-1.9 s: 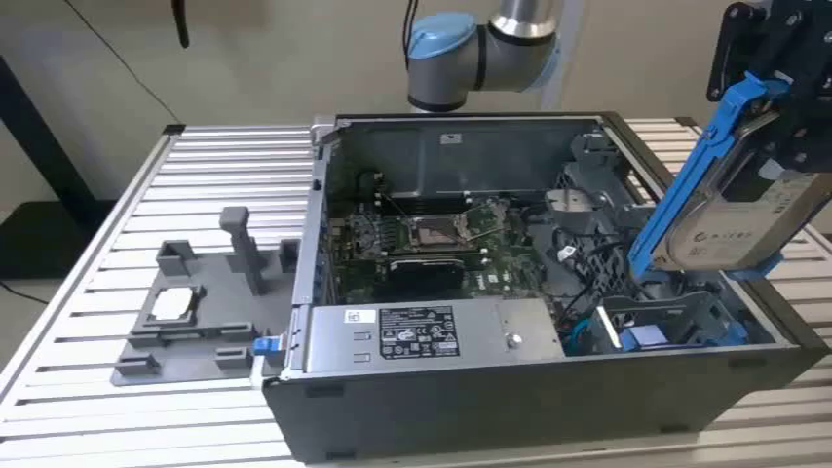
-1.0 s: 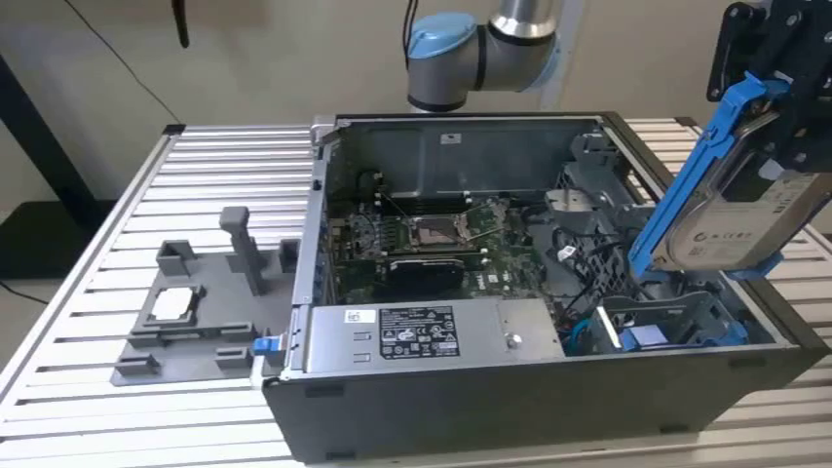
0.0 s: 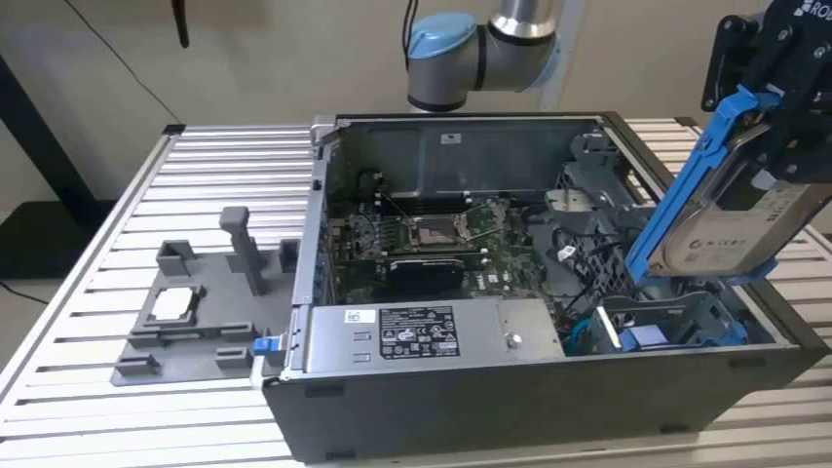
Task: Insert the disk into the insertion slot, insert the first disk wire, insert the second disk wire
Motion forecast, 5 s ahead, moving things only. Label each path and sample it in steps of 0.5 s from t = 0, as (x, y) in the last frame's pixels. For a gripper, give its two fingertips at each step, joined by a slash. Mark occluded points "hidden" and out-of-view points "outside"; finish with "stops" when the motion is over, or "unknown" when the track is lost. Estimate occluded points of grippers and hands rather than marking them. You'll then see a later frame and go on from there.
hard disk in blue caddy: (746, 194) (742, 201) (738, 208) (735, 214) (732, 218) (729, 224) (724, 230) (718, 235) (715, 240) (711, 244) (708, 249)
gripper: (709, 186)/(729, 207) (705, 193)/(725, 214) (704, 199)/(724, 220) (702, 208)/(722, 229) (701, 212)/(721, 233) (697, 217)/(717, 238) (692, 220)/(711, 241) (685, 225)/(703, 246) (679, 230)/(697, 251) (675, 236)/(692, 257) (674, 240)/(690, 262)

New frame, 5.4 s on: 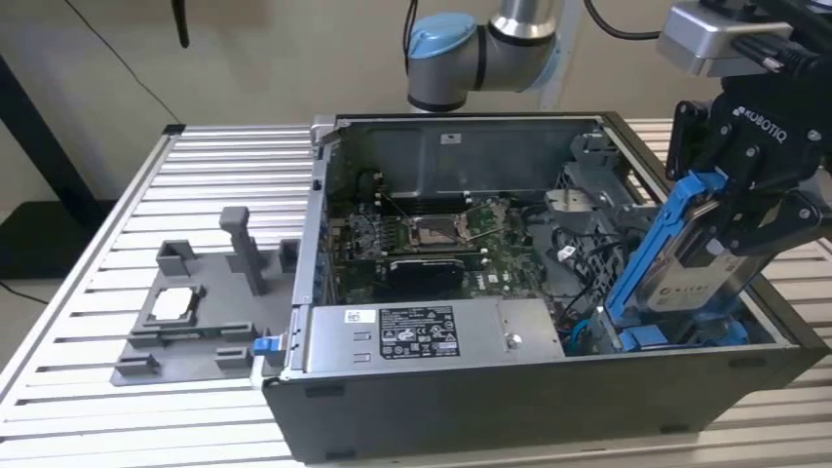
hard disk in blue caddy: (706, 252) (702, 258) (698, 263) (694, 269) (691, 275) (686, 281) (682, 286) (682, 286) (669, 307) (654, 329) (651, 335)
gripper: (674, 242)/(691, 264) (674, 244)/(690, 265) (668, 250)/(684, 271) (663, 256)/(678, 277) (658, 262)/(673, 283) (653, 269)/(668, 290) (650, 275)/(664, 296) (650, 275)/(664, 296) (649, 275)/(664, 296) (648, 272)/(666, 299) (646, 269)/(669, 302)

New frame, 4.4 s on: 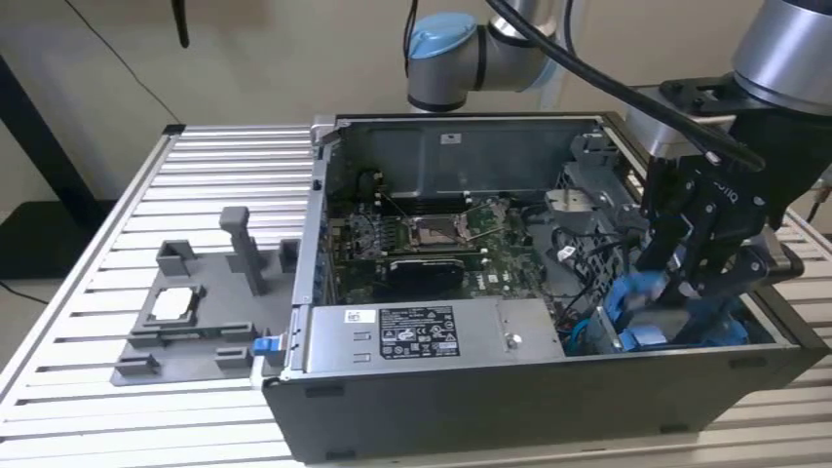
hard disk in blue caddy: (655, 328) (652, 334) (648, 340) (644, 346) stops
gripper: (648, 274)/(665, 298) (646, 269)/(669, 302) (646, 269)/(669, 303) (646, 269)/(668, 303) (647, 267)/(670, 300) (652, 263)/(675, 296) (664, 261)/(688, 294) (675, 258)/(700, 291) (683, 252)/(710, 285) (685, 246)/(713, 279) (681, 239)/(708, 270)

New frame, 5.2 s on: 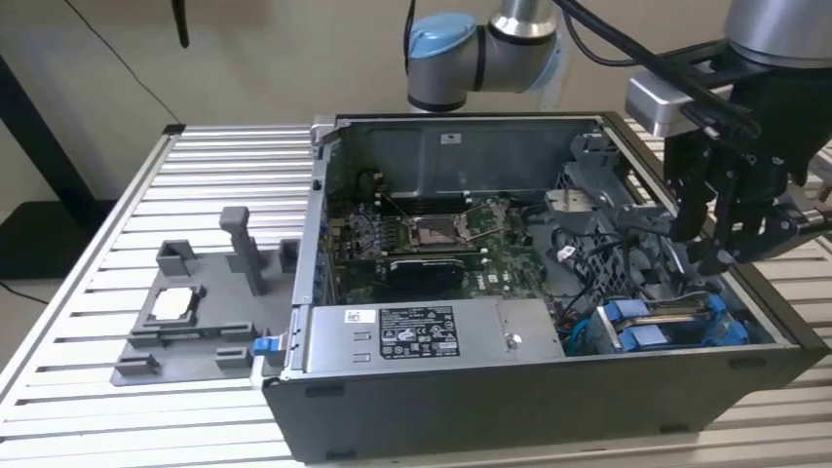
gripper: (681, 239)/(708, 270) (684, 242)/(713, 273) (693, 241)/(723, 271) (691, 240)/(722, 269) (690, 239)/(721, 268) (690, 239)/(720, 268) (690, 240)/(720, 268) (696, 246)/(713, 263) (700, 251)/(708, 258) stops

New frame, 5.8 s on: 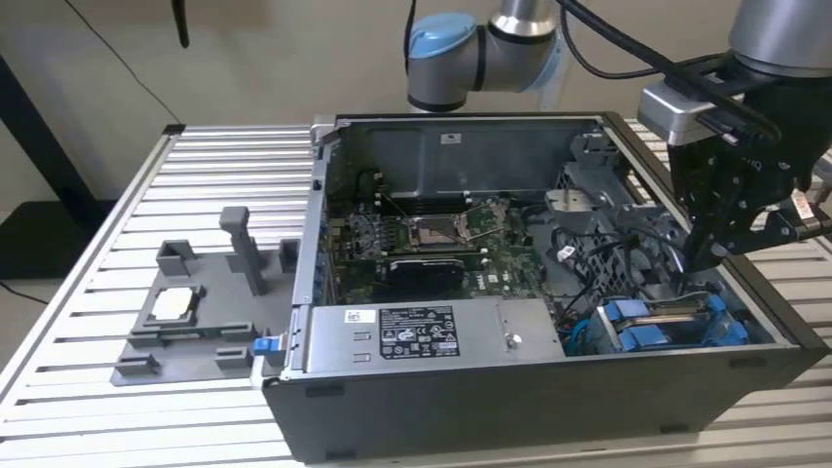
gripper: (694, 256)/(702, 264) (692, 260)/(700, 267) (693, 264)/(701, 271) (690, 267)/(697, 275) (684, 271)/(691, 278) (682, 276)/(688, 283) (682, 278)/(689, 286) stops

